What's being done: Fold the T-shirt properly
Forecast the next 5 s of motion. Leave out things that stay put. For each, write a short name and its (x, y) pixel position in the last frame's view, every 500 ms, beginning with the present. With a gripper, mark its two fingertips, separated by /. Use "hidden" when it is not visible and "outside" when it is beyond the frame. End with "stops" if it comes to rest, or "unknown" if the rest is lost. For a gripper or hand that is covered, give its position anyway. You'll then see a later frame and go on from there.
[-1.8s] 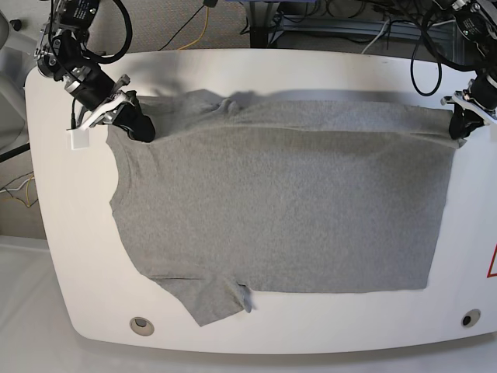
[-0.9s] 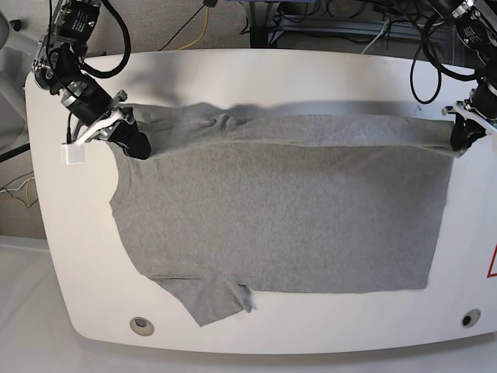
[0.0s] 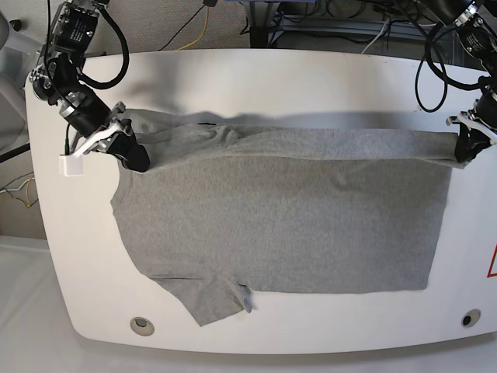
robot's left gripper: (465, 162)/(463, 162) (466, 165)/(465, 165) (468, 170)/(466, 170) (462, 174)/(460, 174) (461, 172)/(460, 172) (460, 168)/(459, 168) (449, 173)/(448, 173) (449, 172)/(448, 172) (448, 169)/(447, 169) (450, 172)/(449, 172) (449, 180)/(448, 180)
robot's right gripper: (145, 170)/(145, 170) (167, 176)/(167, 176) (161, 178)/(161, 178) (158, 182)/(158, 182) (157, 186)/(156, 186) (156, 189)/(155, 189) (155, 183)/(155, 183) (153, 181)/(152, 181) (159, 179)/(159, 179) (159, 187)/(158, 187) (158, 185)/(157, 185)

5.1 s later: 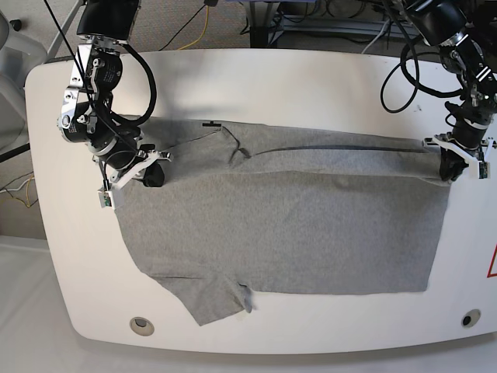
robot's left gripper: (449, 180)/(448, 180) (454, 180)/(443, 180) (458, 182)/(443, 182) (466, 175)/(446, 175) (484, 168)/(464, 170) (488, 151)/(470, 154) (479, 150)/(462, 155) (476, 150)/(460, 156) (467, 158)/(451, 163) (460, 163)/(444, 167) (452, 163)/(450, 164)
robot's right gripper: (160, 185)/(159, 185) (162, 185)/(161, 185) (173, 185)/(151, 184) (170, 181)/(150, 180) (166, 177)/(146, 177) (166, 173)/(146, 173) (163, 170)/(143, 171) (163, 170)/(143, 171) (163, 170)/(143, 171) (163, 165)/(143, 166) (163, 162)/(143, 163)

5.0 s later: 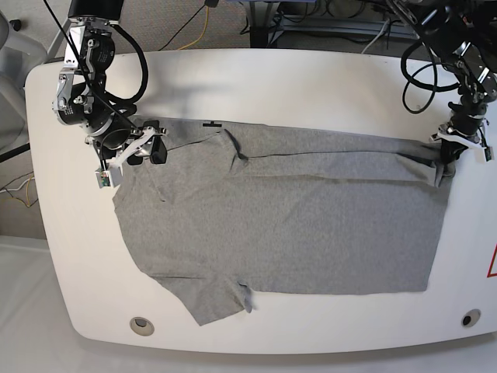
robot's right gripper: (163, 162)/(143, 163) (139, 157)/(119, 156) (126, 147)/(107, 144) (107, 144)/(90, 138) (103, 141)/(88, 132) (108, 131)/(95, 120) (111, 133)/(98, 122) (119, 134)/(106, 124) (136, 139)/(123, 129) (127, 130)/(126, 129) (121, 129)/(120, 129)

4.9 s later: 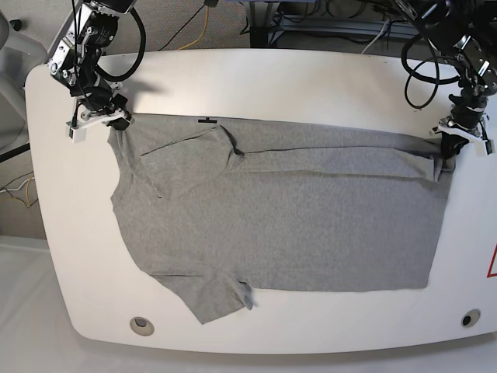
grey T-shirt: (275, 209) (273, 206) (270, 202) (261, 197) (263, 192) (264, 187) (263, 179) (263, 176) (262, 172) (263, 166) (264, 162)
robot's left gripper: (453, 156)/(451, 157) (449, 150)/(447, 151) (436, 143)/(435, 143) (436, 136)/(434, 136) (437, 126)/(435, 126) (439, 118)/(437, 119) (438, 110)/(437, 111) (435, 104)/(433, 105) (433, 97)/(432, 98) (437, 90)/(436, 90) (438, 86)/(436, 86)
robot's right gripper: (123, 129)/(122, 128) (121, 126)/(120, 125) (116, 122)/(115, 122) (105, 116)/(104, 116) (105, 113)/(104, 113) (104, 108)/(103, 107) (102, 99)/(101, 99) (102, 95)/(101, 94) (99, 90)/(98, 90) (98, 87)/(97, 86) (98, 84)/(97, 83)

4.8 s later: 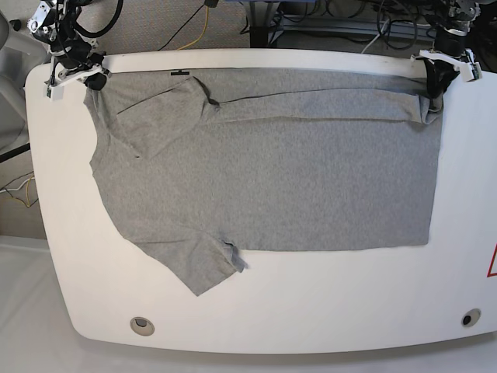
grey T-shirt: (264, 163) (264, 161) (265, 158) (264, 156) (265, 154) (266, 153) (268, 152) (273, 151) stops
robot's left gripper: (437, 87)/(436, 87) (438, 84)/(436, 84) (439, 80)/(437, 80) (438, 79)/(437, 80) (446, 78)/(444, 78) (452, 78)/(444, 81) (457, 81)/(448, 83) (472, 75)/(459, 79) (474, 77)/(459, 81) (464, 84)/(449, 87) (454, 86)/(438, 88)
robot's right gripper: (98, 84)/(97, 84) (98, 82)/(98, 81) (98, 79)/(97, 78) (97, 76)/(96, 75) (97, 76)/(96, 75) (101, 81)/(90, 76) (97, 81)/(86, 75) (91, 81)/(80, 76) (86, 82)/(74, 77) (86, 87)/(74, 82) (86, 89)/(73, 84)

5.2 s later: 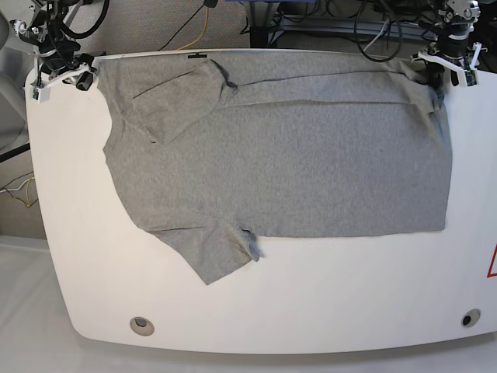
robot's left gripper: (456, 85)/(440, 88) (472, 83)/(456, 86) (473, 82)/(457, 86) (483, 85)/(467, 89) (491, 105)/(475, 109) (482, 132)/(465, 136) (468, 158)/(450, 161) (452, 182)/(433, 183) (417, 191)/(398, 189) (414, 190)/(395, 189) (413, 189)/(394, 187)
robot's right gripper: (86, 89)/(74, 84) (86, 91)/(74, 86) (84, 103)/(70, 98) (84, 110)/(70, 106) (76, 129)/(62, 125) (97, 156)/(82, 154) (113, 186)/(97, 184) (118, 202)/(104, 198) (137, 212)/(123, 209) (134, 212)/(119, 209) (135, 208)/(120, 206)

